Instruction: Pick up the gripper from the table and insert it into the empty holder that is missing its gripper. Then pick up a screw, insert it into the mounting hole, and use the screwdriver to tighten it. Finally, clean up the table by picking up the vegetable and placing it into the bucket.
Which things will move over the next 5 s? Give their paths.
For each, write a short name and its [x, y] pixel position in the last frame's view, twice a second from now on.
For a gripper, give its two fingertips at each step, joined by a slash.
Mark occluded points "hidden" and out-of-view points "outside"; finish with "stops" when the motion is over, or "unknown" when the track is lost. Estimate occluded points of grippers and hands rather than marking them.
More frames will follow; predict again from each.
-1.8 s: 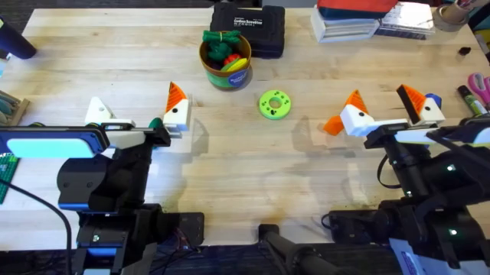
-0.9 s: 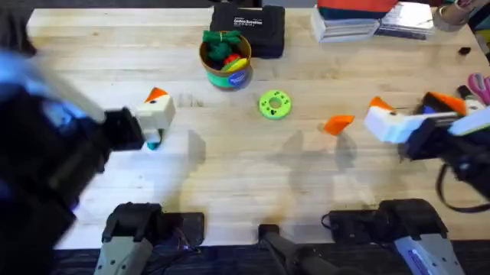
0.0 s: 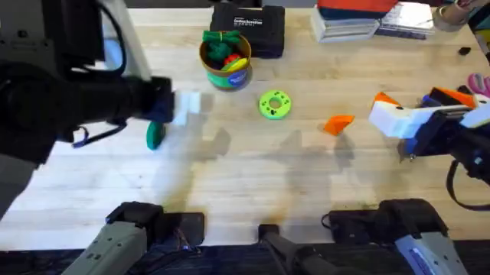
orange gripper finger: [338, 124] [338, 124] [338, 124] [338, 124] [338, 124] [338, 124] [338, 124] [338, 124] [338, 124] [338, 124] [313, 120]
left gripper: [130, 105]/[188, 107] [142, 115]/[201, 122] [150, 80]/[227, 99] [158, 89]/[230, 107] [160, 91]/[230, 108] [175, 96]/[240, 124] [202, 106]/[257, 154] [211, 112]/[261, 165] stops
right gripper: [380, 92]/[434, 88] [380, 92]/[434, 88] [380, 92]/[434, 88] [380, 92]/[434, 88] [380, 92]/[434, 88] [380, 93]/[434, 88] [368, 105]/[418, 96] [337, 122]/[378, 95] [330, 142]/[356, 112] [337, 128]/[348, 116] [313, 122]/[320, 116]

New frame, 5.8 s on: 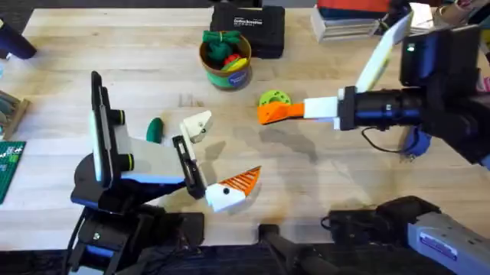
orange gripper finger: [274, 113] [235, 121] [233, 128] [224, 128] [215, 127] [207, 121] [200, 116] [201, 118] [206, 117] [212, 122] [215, 125]
left gripper: [211, 112]/[261, 166] [211, 112]/[261, 166] [211, 112]/[261, 166] [211, 112]/[261, 166] [206, 109]/[259, 160] [199, 106]/[255, 149] [195, 104]/[252, 142] [208, 105]/[254, 147] [230, 111]/[256, 152] [235, 117]/[259, 160] [238, 122]/[260, 165]
right gripper: [276, 112]/[276, 115] [237, 117]/[245, 124] [236, 123]/[246, 131] [228, 122]/[240, 131] [220, 120]/[232, 129] [208, 114]/[219, 123] [197, 109]/[207, 120] [196, 109]/[206, 125] [200, 108]/[217, 131] [210, 103]/[223, 127] [223, 83]/[237, 106]

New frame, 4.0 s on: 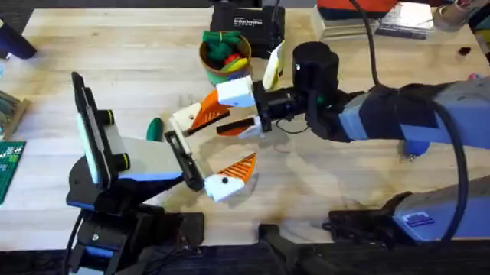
orange gripper finger: [206, 117] [212, 122] [215, 125] stops
left gripper: [230, 111]/[256, 152] [235, 117]/[259, 160] [238, 122]/[260, 165] stops
right gripper: [200, 108]/[217, 131] [210, 103]/[223, 127] [223, 83]/[237, 106] [243, 76]/[260, 84] [260, 105]/[272, 95] [266, 111]/[274, 104] [268, 112]/[274, 108] [268, 108]/[273, 104] [267, 104]/[272, 100] [260, 81]/[265, 78] [204, 109]/[210, 106]

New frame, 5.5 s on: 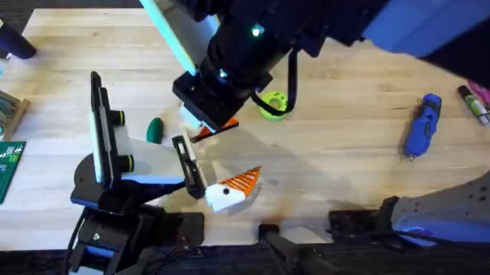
orange gripper finger: [215, 125] [215, 125] [215, 125] [215, 125] [215, 125] [215, 125] [215, 125] [217, 128] [227, 144] stops
small black screw: hidden hidden hidden hidden hidden hidden hidden [202, 128] [208, 146] stops
left gripper: [239, 122]/[260, 166] [239, 123]/[260, 166] [239, 123]/[260, 166] [239, 124]/[260, 166] [239, 123]/[260, 166] [239, 123]/[260, 166] [239, 122]/[260, 166] [241, 126]/[258, 161] [248, 141]/[250, 144] stops
right gripper: [197, 120]/[202, 117] [196, 123]/[202, 120] [194, 128]/[203, 122] [188, 138]/[208, 118] [196, 145]/[219, 115] [237, 161]/[252, 125] [277, 178]/[285, 135] [309, 188]/[310, 140] [313, 161]/[317, 115] [352, 106]/[371, 86] [410, 105]/[464, 120]

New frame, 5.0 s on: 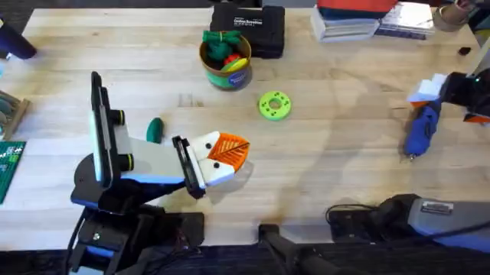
blue cordless screwdriver: [422, 127] [422, 127] [423, 126] [422, 125] [426, 110] [426, 77] [397, 51] [318, 46] [269, 39] [258, 45] [246, 51]
right gripper: [410, 105]/[464, 120] [393, 115]/[440, 125] [402, 113]/[436, 126] [411, 114]/[433, 125] [419, 95]/[438, 106] [426, 50]/[446, 61] [404, 11]/[426, 20] [320, 7]/[348, 5] [266, 4]/[296, 2] [251, 21]/[280, 11] [236, 39]/[264, 20]

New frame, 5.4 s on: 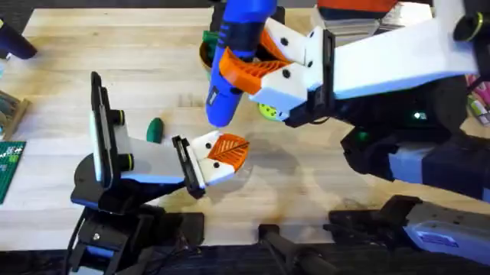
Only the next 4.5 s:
blue cordless screwdriver: [237, 55] [223, 69] [220, 72] [220, 73] [220, 72] [220, 72] [218, 72] stops
right gripper: [224, 53]/[251, 27] [209, 78]/[241, 44] [205, 84]/[236, 50] [204, 86]/[235, 51] [205, 85]/[236, 51] [205, 84]/[236, 50] [203, 83]/[233, 51] [201, 82]/[231, 52] stops

